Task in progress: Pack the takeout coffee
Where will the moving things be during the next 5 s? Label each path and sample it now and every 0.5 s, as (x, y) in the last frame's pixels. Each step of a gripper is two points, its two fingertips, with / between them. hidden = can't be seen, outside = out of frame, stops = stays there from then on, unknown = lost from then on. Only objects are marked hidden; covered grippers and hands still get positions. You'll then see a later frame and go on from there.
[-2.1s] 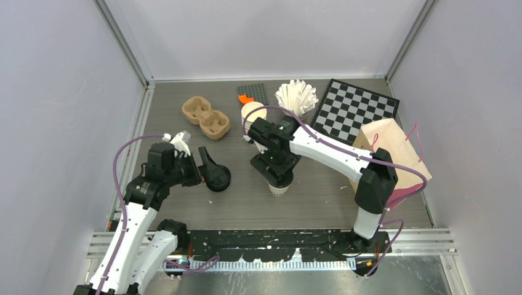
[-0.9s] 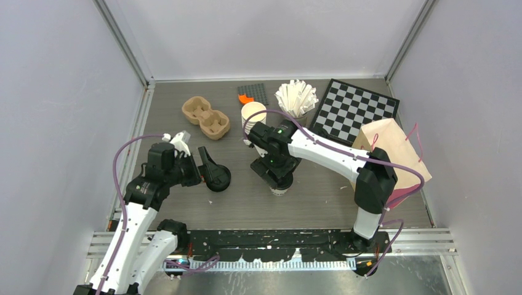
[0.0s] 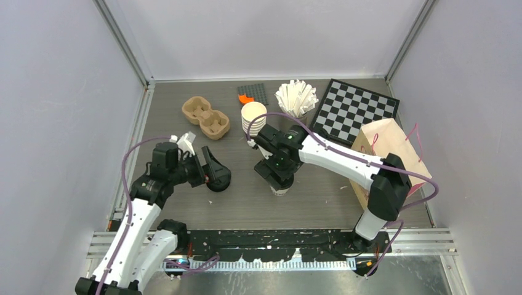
robot's left gripper: (214, 177)/(229, 171) (230, 179)/(242, 172) (245, 179)/(256, 175) (252, 173)/(264, 170) (260, 171)/(272, 168) (265, 172)/(273, 170) (268, 172)/(275, 171) stops
robot's right gripper: (277, 189)/(293, 172) (278, 189)/(294, 171) (284, 174)/(300, 162) (282, 168)/(297, 161) (283, 167)/(294, 163) (284, 172)/(292, 169) (284, 172)/(292, 169) (284, 172)/(291, 170) (284, 172)/(292, 170) (285, 167)/(295, 164) (289, 165)/(296, 163)

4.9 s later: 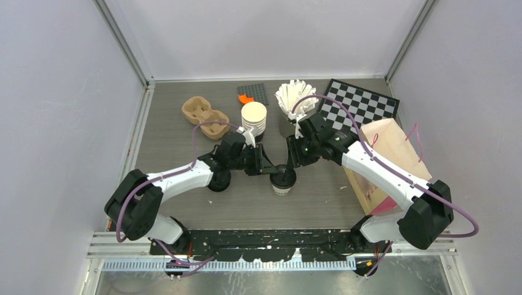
robot's left gripper: (272, 172)/(277, 171) (272, 172)/(277, 171) (273, 171)/(277, 170) (272, 171)/(276, 171) (267, 167)/(280, 167) (219, 161)/(243, 163) (206, 178)/(230, 181) (198, 171)/(223, 177) stops
robot's right gripper: (289, 165)/(297, 163) (289, 170)/(294, 169) (290, 171)/(294, 170) (289, 169)/(293, 168) (284, 163)/(303, 157) (292, 155)/(314, 148) (284, 166)/(305, 156) (275, 175)/(294, 160) (272, 182)/(289, 167) stops

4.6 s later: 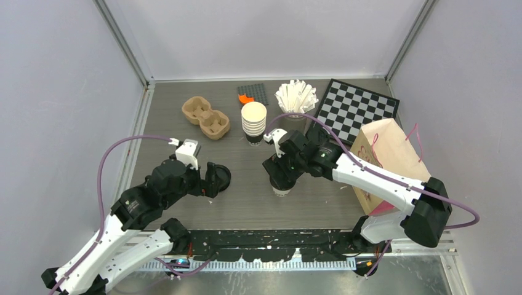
white coffee cup with black lid: (281, 180) (281, 180) (283, 178) (288, 154) (290, 145) stops
robot's right gripper: (274, 183)/(292, 167) (274, 184)/(291, 169) (276, 180)/(293, 165) (279, 153)/(298, 143) (281, 143)/(300, 135) (281, 139)/(302, 131) (286, 131)/(308, 124) (309, 126)/(334, 117) (330, 120)/(358, 113) (325, 133)/(352, 125) (320, 135)/(346, 128)

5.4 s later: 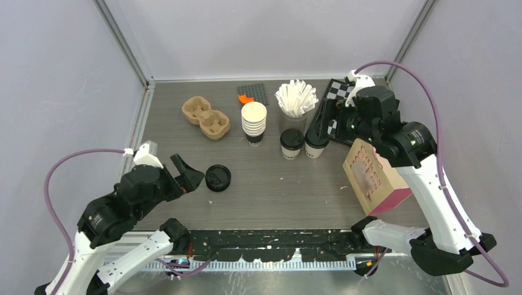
brown and pink paper bag: (386, 165) (386, 165) (386, 165) (386, 165) (385, 167) (376, 170) (362, 172) (335, 185) (308, 183) (288, 180) (282, 176)
robot's left gripper: (181, 182)/(203, 172) (181, 189)/(204, 182) (182, 194)/(204, 185) (179, 192)/(200, 183) (178, 192)/(200, 183) (180, 191)/(201, 182) (168, 190)/(190, 180) (176, 188)/(199, 180) (177, 174)/(203, 165) (170, 159)/(198, 146) (174, 145)/(198, 130)
robot's right gripper: (315, 126)/(341, 124) (343, 109)/(377, 107) (353, 135)/(385, 134) (354, 130)/(382, 132) (354, 141)/(370, 142) (361, 141)/(361, 141) (349, 146)/(349, 146) (323, 170)/(323, 170) (282, 163)/(282, 163) (258, 160)/(258, 160) (249, 157)/(250, 156)

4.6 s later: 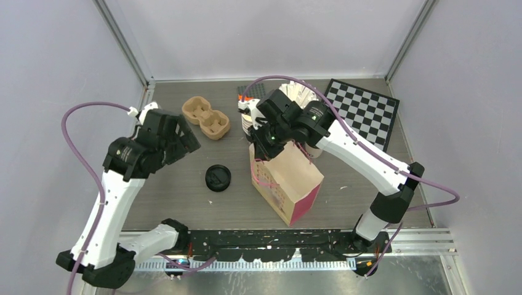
robot's left gripper: (169, 157)/(195, 143) (176, 142)/(199, 127) (188, 123)/(207, 109) (197, 106)/(211, 96) (195, 111)/(208, 103) (197, 113)/(207, 106) (198, 115)/(208, 108) stops
robot's right gripper: (257, 159)/(257, 159) (248, 156)/(251, 153) (248, 147)/(268, 133) (273, 131)/(296, 120) (276, 131)/(301, 119) (280, 130)/(305, 117) (283, 130)/(308, 115) (282, 130)/(307, 115) (282, 132)/(306, 116) stops

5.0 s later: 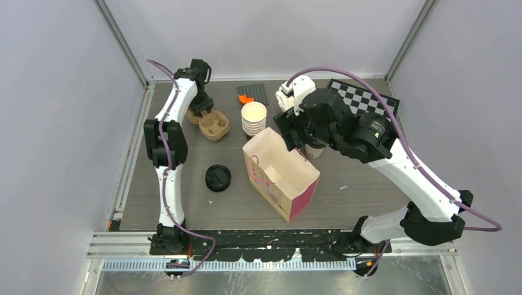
brown pulp cup carrier: (206, 117) (205, 113) (204, 108) (210, 97) (232, 100) (251, 104) (267, 107) (278, 112) (281, 118) (278, 122) (274, 124)
robot's left gripper: (201, 116)/(207, 112) (200, 111)/(206, 108) (198, 106)/(204, 102) (204, 97)/(211, 93) (235, 101)/(242, 97) (246, 103)/(252, 97) (259, 108)/(266, 101) (277, 112)/(283, 106) (279, 121)/(286, 115) (269, 119)/(275, 113) (264, 125)/(271, 119)
robot's right gripper: (282, 134)/(306, 118) (281, 136)/(305, 119) (278, 135)/(301, 119) (280, 135)/(306, 124) (296, 143)/(323, 134) (303, 150)/(330, 142) (308, 151)/(336, 144) (312, 149)/(340, 144) (310, 152)/(336, 146) (300, 156)/(321, 145) (289, 154)/(308, 142)

